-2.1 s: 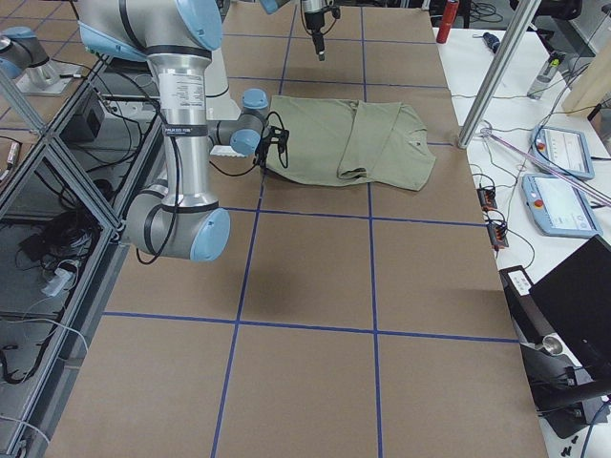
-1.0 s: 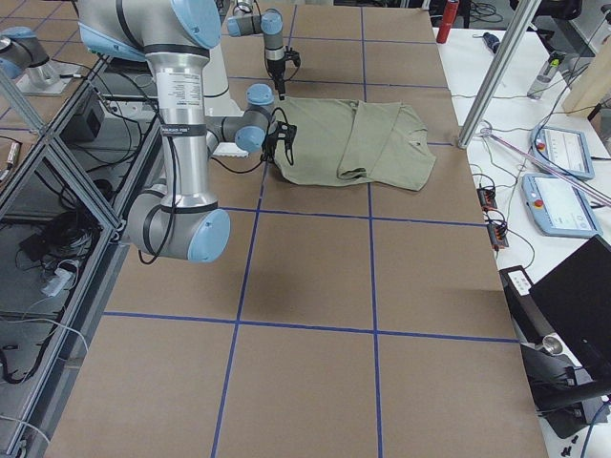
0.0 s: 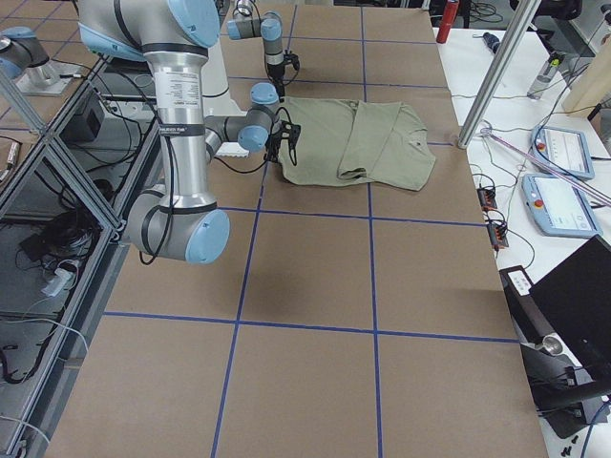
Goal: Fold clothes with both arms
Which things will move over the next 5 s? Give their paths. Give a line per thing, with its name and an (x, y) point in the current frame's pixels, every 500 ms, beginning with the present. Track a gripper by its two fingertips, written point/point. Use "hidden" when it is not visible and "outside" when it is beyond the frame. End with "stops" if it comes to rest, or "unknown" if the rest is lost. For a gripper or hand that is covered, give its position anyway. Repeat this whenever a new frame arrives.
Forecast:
olive green shirt: (350, 141) (350, 141) (350, 141) (350, 141) (350, 141) (347, 140) (343, 137) (320, 137) (314, 138) (323, 141) (332, 141)
robot's left gripper: (278, 94)/(282, 103) (277, 95)/(280, 104) (277, 97)/(279, 104) (277, 99)/(278, 103) (276, 101)/(276, 101) (274, 90)/(274, 91) (266, 82)/(266, 82) (246, 71)/(246, 72) (237, 65)/(237, 66) (268, 66)/(268, 67) (311, 66)/(311, 67)
robot's right gripper: (276, 161)/(275, 162) (276, 160)/(276, 161) (277, 160)/(276, 161) (278, 160)/(277, 162) (278, 161)/(278, 162) (277, 161)/(276, 162) (261, 156)/(261, 158) (236, 147)/(236, 149) (232, 138)/(231, 140) (278, 136)/(277, 138) (320, 137)/(320, 138)

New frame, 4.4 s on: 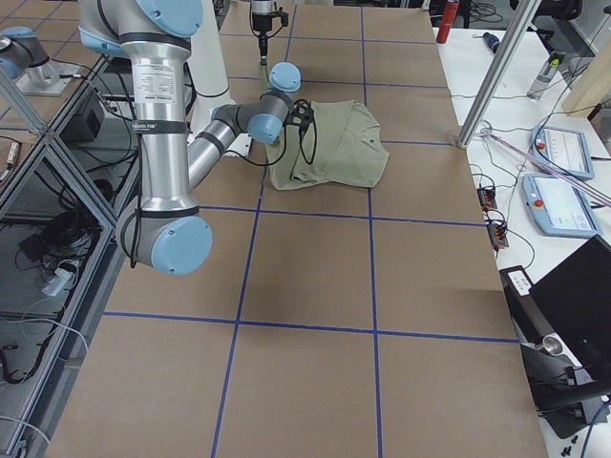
olive green shirt: (322, 141) (331, 141) (338, 141) (340, 141) stops
robot's left gripper: (263, 66)/(263, 66) (307, 67)/(307, 67) (328, 66)/(328, 66) (345, 72)/(345, 72) (351, 78)/(351, 78) (355, 84)/(355, 84) (359, 87)/(360, 87) (362, 81)/(366, 84) (360, 74)/(368, 82) stops
robot's right gripper: (272, 136)/(272, 138) (316, 137)/(315, 138) (348, 139)/(347, 141) (365, 144)/(365, 146) (374, 151)/(374, 152) (379, 156)/(378, 157) (376, 157)/(376, 158) (378, 153)/(375, 162) (364, 153)/(357, 173) (324, 167)/(318, 186) (315, 173)/(309, 192)

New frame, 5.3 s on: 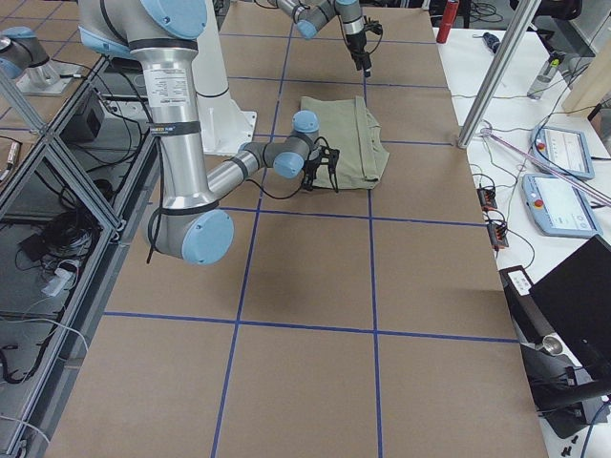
olive green shirt: (343, 142) (338, 148) (333, 153) (320, 161) (296, 171) (288, 175) stops
robot's left gripper: (360, 71)/(367, 78) (360, 71)/(367, 78) (360, 71)/(367, 77) (359, 70)/(366, 76) (359, 70)/(366, 76) (356, 70)/(363, 76) (327, 89)/(332, 95) (290, 111)/(295, 119) (286, 118)/(291, 127) (290, 119)/(295, 127) (294, 120)/(298, 127)
robot's right gripper: (313, 178)/(310, 191) (311, 183)/(311, 183) (301, 190)/(301, 190) (263, 197)/(263, 198) (222, 192)/(221, 193) (228, 174)/(223, 188) (273, 150)/(264, 171) (301, 143)/(292, 164) (306, 140)/(297, 162) stops

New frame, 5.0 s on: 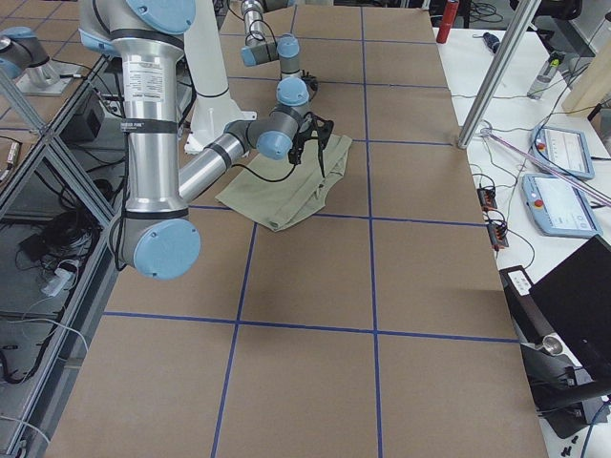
olive green shirt: (288, 175) (288, 175) (290, 173) (296, 167) (305, 161) (325, 152) (344, 143) (352, 142) (359, 141) stops
robot's left gripper: (294, 120)/(298, 127) (295, 123)/(297, 126) (295, 123)/(295, 124) (307, 118)/(307, 119) (335, 107)/(335, 107) (361, 104)/(362, 104) (387, 103)/(387, 103) (408, 107)/(408, 107) (414, 108)/(415, 109) (415, 98)/(422, 104) (397, 89)/(403, 95)
robot's right gripper: (308, 140)/(299, 162) (308, 141)/(299, 163) (309, 142)/(299, 164) (311, 141)/(302, 164) (313, 140)/(304, 162) (314, 140)/(305, 162) (314, 139)/(305, 162) (315, 139)/(306, 162) (315, 138)/(306, 160) (317, 138)/(308, 161) (317, 148)/(310, 169)

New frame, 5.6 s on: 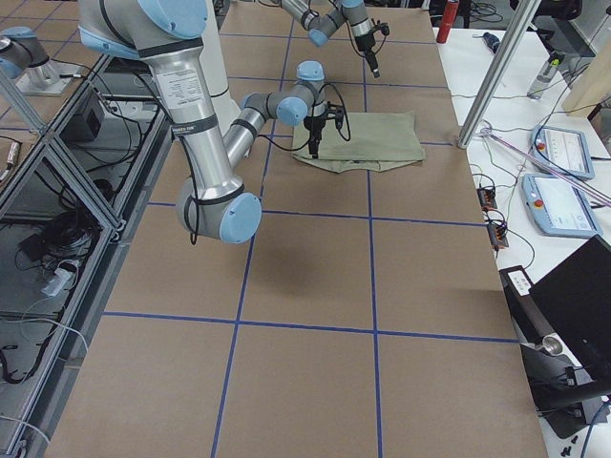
robot's left gripper: (374, 73)/(377, 79) (364, 65)/(365, 70) (363, 65)/(364, 70) (362, 66)/(364, 71) (362, 67)/(363, 72) (361, 68)/(363, 73) (361, 68)/(362, 73) (359, 71)/(360, 75) stops
robot's right gripper: (319, 141)/(316, 158) (314, 140)/(315, 155) (308, 141)/(309, 153) (305, 146)/(308, 158) (304, 148)/(306, 159) (302, 150)/(305, 161) (301, 152)/(304, 163) (301, 161)/(305, 172) (301, 168)/(306, 180) (318, 148)/(324, 160) (326, 144)/(332, 155)

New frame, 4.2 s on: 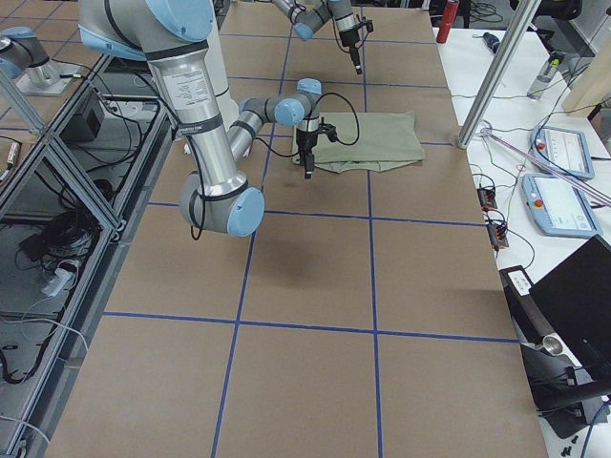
robot's right gripper: (305, 164)/(310, 176) (323, 142)/(329, 154) (324, 145)/(330, 157) (321, 151)/(327, 162) (320, 155)/(326, 166) (319, 156)/(325, 167) (318, 159)/(323, 170) (322, 160)/(327, 172) (326, 169)/(330, 181) (334, 166)/(338, 179) (348, 147)/(354, 159)

